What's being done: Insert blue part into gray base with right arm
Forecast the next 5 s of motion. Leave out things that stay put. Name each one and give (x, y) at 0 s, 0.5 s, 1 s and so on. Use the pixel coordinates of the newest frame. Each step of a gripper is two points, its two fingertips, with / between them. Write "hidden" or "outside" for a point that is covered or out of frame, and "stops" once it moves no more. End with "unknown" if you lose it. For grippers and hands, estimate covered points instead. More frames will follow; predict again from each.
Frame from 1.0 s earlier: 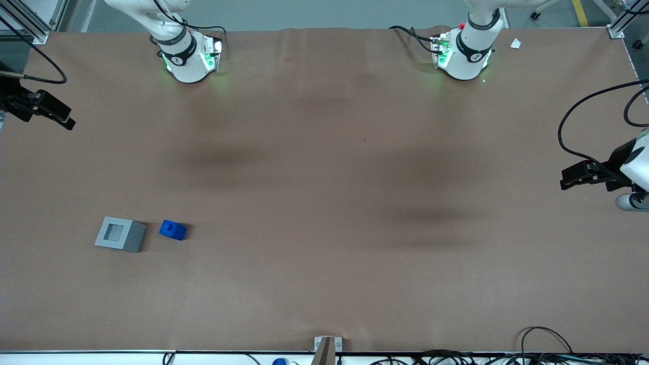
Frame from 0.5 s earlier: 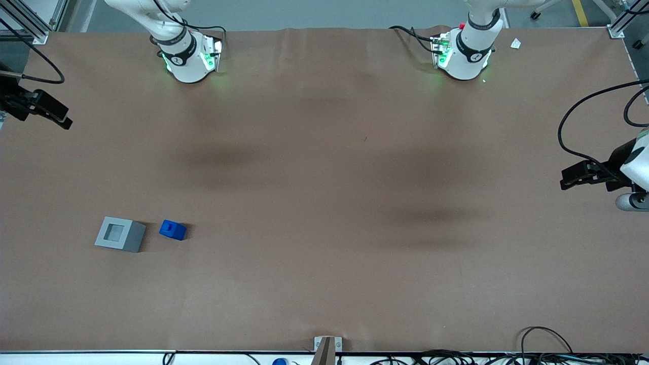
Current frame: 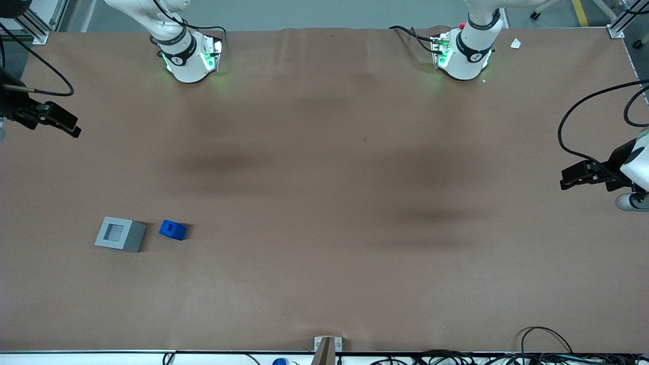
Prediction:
blue block part: (172, 230) (172, 230) (172, 230) (173, 230) (173, 230) (174, 230) (159, 228) (128, 225) (114, 226) (112, 232) (112, 234)
gripper: (39, 128)/(78, 135) (73, 172)/(108, 178) (119, 209)/(147, 215) (150, 219)/(174, 228) (157, 226)/(180, 235) (160, 229)/(177, 236) (157, 227)/(170, 231) (121, 224)/(137, 226) (94, 229)/(110, 231) (97, 234)/(112, 237) (99, 237)/(112, 240)

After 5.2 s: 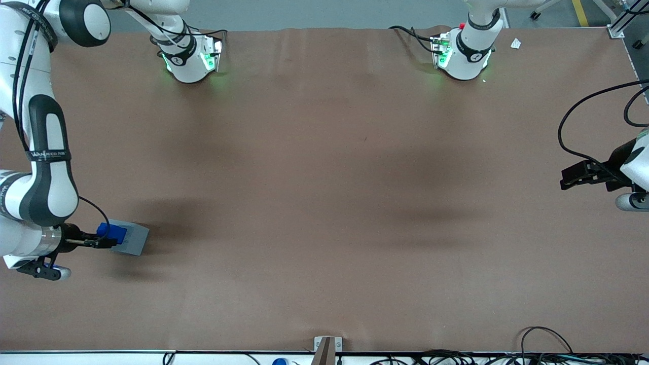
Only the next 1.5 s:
gripper: (97, 238)/(116, 242) (90, 241)/(116, 245) (40, 218)/(76, 221) (19, 151)/(63, 152)

